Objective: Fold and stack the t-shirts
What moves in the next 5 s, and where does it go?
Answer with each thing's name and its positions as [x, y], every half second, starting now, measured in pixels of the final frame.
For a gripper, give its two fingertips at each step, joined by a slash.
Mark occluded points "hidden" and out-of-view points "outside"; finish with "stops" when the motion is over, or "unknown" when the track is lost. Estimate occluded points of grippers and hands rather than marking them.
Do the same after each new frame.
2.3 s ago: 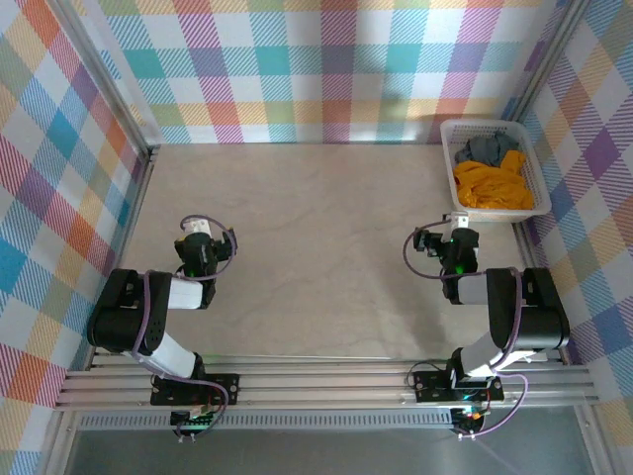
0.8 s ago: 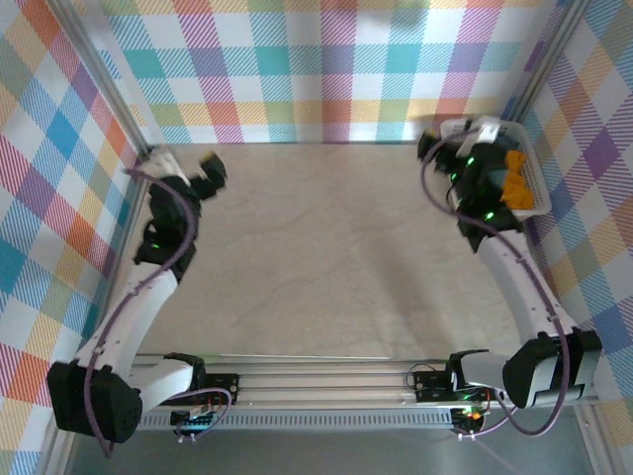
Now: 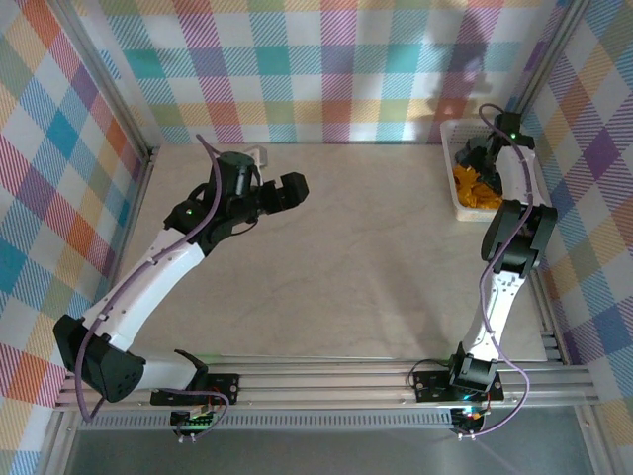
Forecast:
orange t-shirt: [490, 185] [482, 171] [474, 157] [458, 130] [328, 226] [301, 254] [301, 254] [302, 251] [301, 257] [294, 249] [285, 236]
robot's left gripper: [271, 194]/[303, 185] [272, 200]/[302, 192] [268, 201]/[297, 193] [254, 202]/[284, 190] [214, 221]/[246, 204] [226, 288]/[256, 277] [243, 312]/[270, 305] [250, 297]/[251, 296] [222, 272]/[223, 272] [204, 266]/[205, 265] [201, 281]/[202, 280]
robot's right gripper: [472, 170]/[494, 188] [479, 184]/[486, 192] [484, 163]/[484, 163] [466, 86]/[467, 86] [290, 196]/[304, 197] [361, 224]/[383, 231] [381, 273]/[401, 283] [381, 278]/[394, 286] [382, 251]/[388, 254] [370, 259]/[383, 272] [368, 259]/[369, 260]

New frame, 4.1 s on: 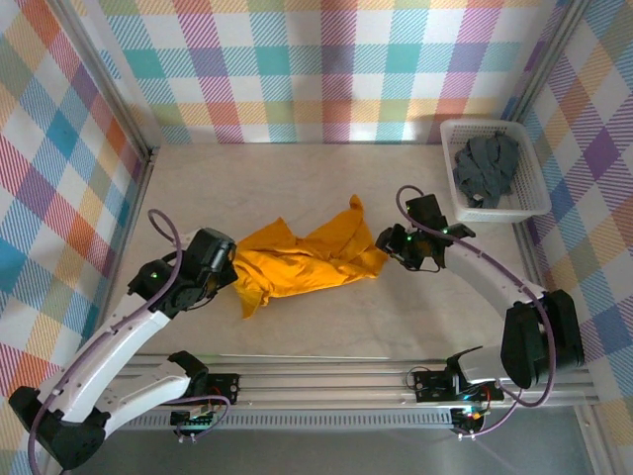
orange t-shirt: [301, 259] [292, 246] [283, 232] [275, 207] [285, 234] [287, 240] [295, 234] [302, 223] [301, 218] [301, 218] [291, 206]
robot's left gripper: [219, 269]/[219, 268] [203, 269]/[204, 268] [200, 281]/[201, 280] [198, 184]/[199, 183] [199, 267]/[216, 255] [214, 317]/[235, 299] [231, 318]/[237, 313] [211, 228]/[211, 228] [144, 142]/[144, 141] [224, 151]/[241, 132] [212, 233]/[229, 217]
robot's right gripper: [379, 246]/[390, 254] [370, 262]/[382, 275] [369, 255]/[369, 255] [406, 156]/[406, 156] [416, 220]/[416, 220] [411, 251]/[411, 251] [413, 250]/[413, 250] [433, 191]/[433, 192] [483, 144]/[483, 144] [407, 131]/[425, 142] [390, 203]/[405, 213]

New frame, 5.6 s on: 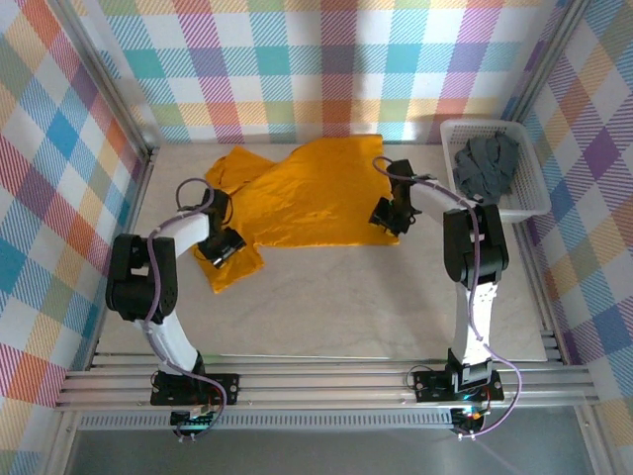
orange t-shirt: [292, 205] [312, 226] stops
robot's left gripper: [226, 262]/[239, 252] [253, 298]/[268, 286] [227, 220]/[238, 203] [231, 212]/[241, 199] [234, 204]/[237, 199] [237, 181]/[237, 181] [242, 130]/[243, 125] [236, 151]/[246, 133] [242, 302]/[259, 292] [237, 334]/[253, 319] [250, 325]/[250, 324]
robot's right gripper: [375, 225]/[386, 231] [420, 261]/[431, 268] [403, 231]/[418, 239] [378, 222]/[392, 230] [375, 222]/[389, 229] [374, 222]/[387, 229] [371, 217]/[384, 225] [373, 225]/[387, 233] [396, 244]/[411, 252] [405, 267]/[420, 276] [409, 265]/[424, 274]

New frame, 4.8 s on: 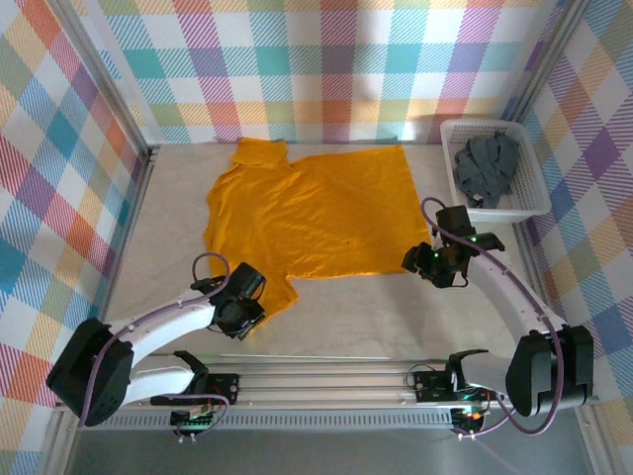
orange t-shirt: [311, 223] [311, 223] [311, 223] [311, 223] [311, 223] [311, 223] [311, 226] [314, 241] [315, 232] [316, 223] [316, 221]
robot's left gripper: [250, 329]/[257, 321] [246, 312]/[246, 312] [243, 314]/[243, 314] [243, 315]/[243, 314] [244, 314]/[244, 314] [246, 311]/[246, 310] [245, 308]/[246, 308] [243, 328]/[243, 328] [254, 269]/[254, 269] [248, 219]/[248, 219] [251, 207]/[251, 207]
robot's right gripper: [407, 267]/[422, 275] [428, 269]/[442, 281] [429, 263]/[439, 272] [430, 263]/[439, 271] [432, 265]/[442, 273] [432, 269]/[437, 272] [432, 267]/[432, 267] [442, 290]/[442, 290] [440, 282]/[440, 283] [438, 252]/[438, 252] [435, 243]/[435, 243]

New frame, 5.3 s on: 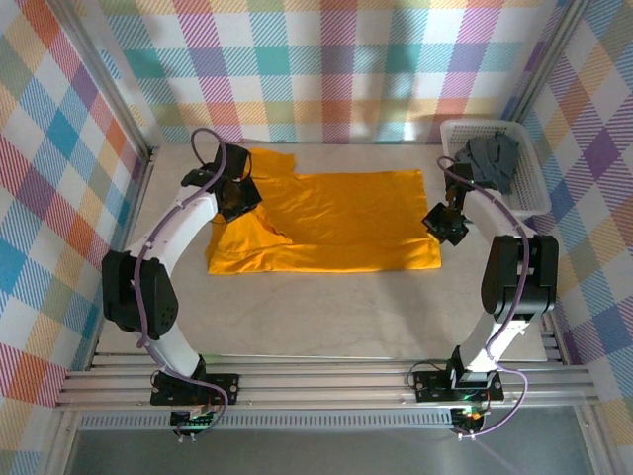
orange t-shirt: [316, 220] [316, 218] [316, 216] [316, 216] [316, 216] [316, 216] [316, 216] [313, 235] [311, 249] [309, 257] [308, 264]
robot's left gripper: [248, 205]/[248, 205] [248, 196]/[248, 196] [245, 192]/[245, 192] [245, 196]/[245, 195] [214, 217]/[236, 204] [206, 273]/[219, 258] [215, 259]/[215, 259] [206, 261]/[207, 261] [196, 306]/[196, 305] [181, 314]/[192, 293] [261, 256]/[268, 253]
robot's right gripper: [435, 237]/[435, 237] [435, 235]/[435, 235] [436, 229]/[437, 229] [434, 228]/[434, 228] [430, 217]/[445, 228] [429, 256]/[442, 268] [429, 258]/[438, 267] [433, 262]/[433, 262] [437, 303]/[437, 303] [433, 282]/[443, 294] [393, 262]/[403, 269]

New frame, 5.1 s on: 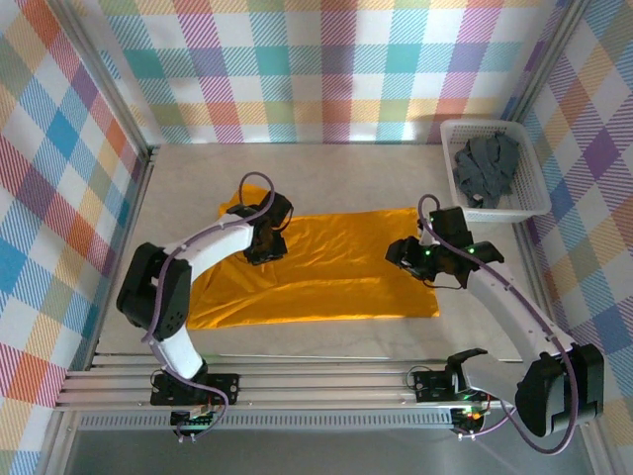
robot's left gripper: [264, 258]/[272, 255] [264, 263]/[273, 263] [269, 261]/[276, 261] [267, 261]/[274, 262] [270, 260]/[271, 260] [276, 253]/[276, 253] [286, 257]/[286, 257] [291, 259]/[291, 259] [276, 253]/[298, 259] [224, 283]/[236, 277] [202, 294]/[213, 287]
robot's right gripper: [387, 257]/[397, 264] [377, 247]/[387, 254] [377, 248]/[386, 254] [377, 247]/[386, 254] [377, 247]/[386, 254] [377, 247]/[386, 254] [377, 248]/[386, 255] [377, 248]/[386, 255] [377, 249]/[386, 256] [385, 259]/[395, 266] [388, 260]/[399, 267]

